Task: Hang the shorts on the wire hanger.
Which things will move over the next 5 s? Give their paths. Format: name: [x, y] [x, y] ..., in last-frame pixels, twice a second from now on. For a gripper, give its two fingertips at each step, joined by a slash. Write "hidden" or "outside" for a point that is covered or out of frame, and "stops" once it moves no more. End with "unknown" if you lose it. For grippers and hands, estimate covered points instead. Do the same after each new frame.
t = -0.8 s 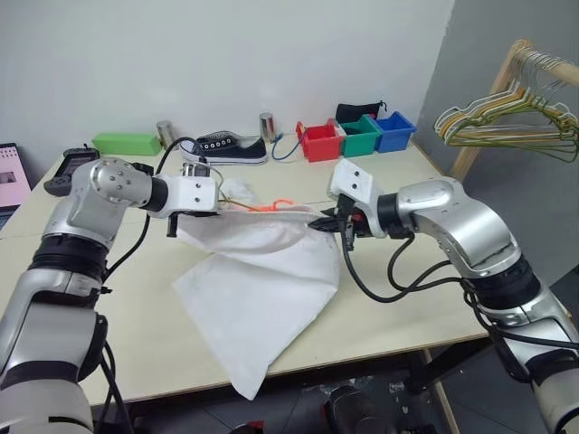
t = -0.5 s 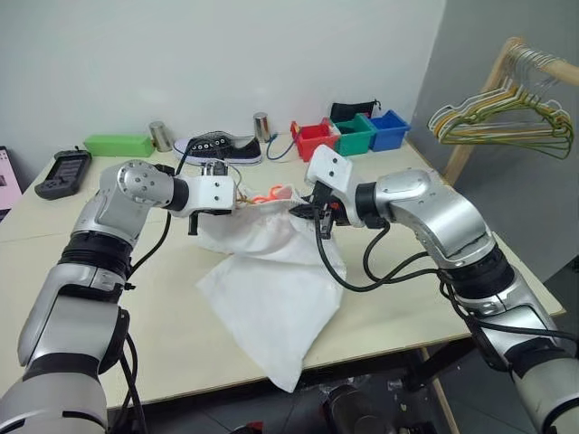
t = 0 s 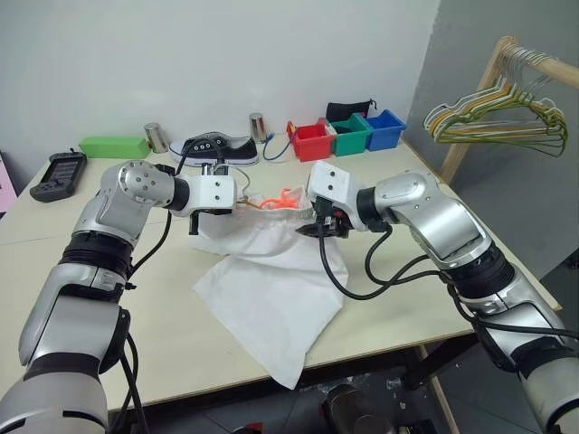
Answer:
white shorts: [271, 277] [271, 278] [269, 275] [265, 273] [265, 271] [266, 270] [276, 266] [322, 260] [424, 238] [506, 228] [511, 231]
yellow wire hanger: [252, 209] [262, 210] [267, 208] [266, 207] [264, 207] [261, 206] [276, 197] [355, 190] [474, 181] hidden hidden
orange clothes clip: [279, 201] [291, 202] [294, 204] [294, 204] [294, 205] [292, 206] [305, 204] hidden hidden hidden hidden
left gripper: [236, 199]/[238, 204] [243, 198]/[245, 203] [245, 199]/[247, 206] [245, 199]/[248, 209] [244, 194]/[247, 209] [236, 177]/[240, 212] [207, 149]/[218, 193] [258, 162]/[279, 202] [358, 182]/[382, 220] [399, 165]/[425, 208] [404, 159]/[431, 202]
right gripper: [295, 231]/[306, 203] [295, 251]/[303, 221] [299, 253]/[305, 223] [300, 239]/[303, 223] [302, 227]/[305, 223] [306, 226]/[309, 222] [318, 229]/[322, 225] [384, 239]/[387, 235] [482, 237]/[487, 234] outside outside

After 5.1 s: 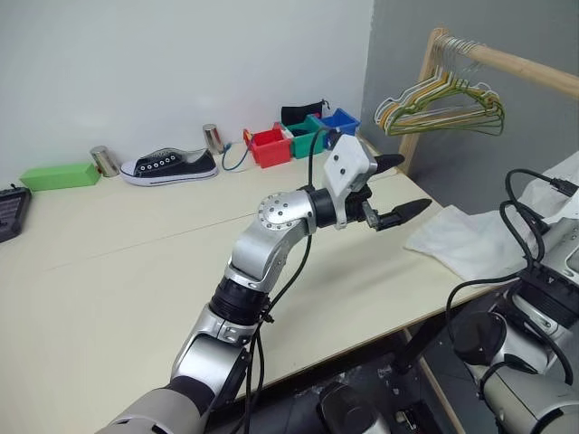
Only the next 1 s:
white shorts: [512, 231] [512, 234] [486, 248]
left gripper: [405, 158]/[432, 201] [401, 156]/[428, 198] [393, 158]/[418, 200]

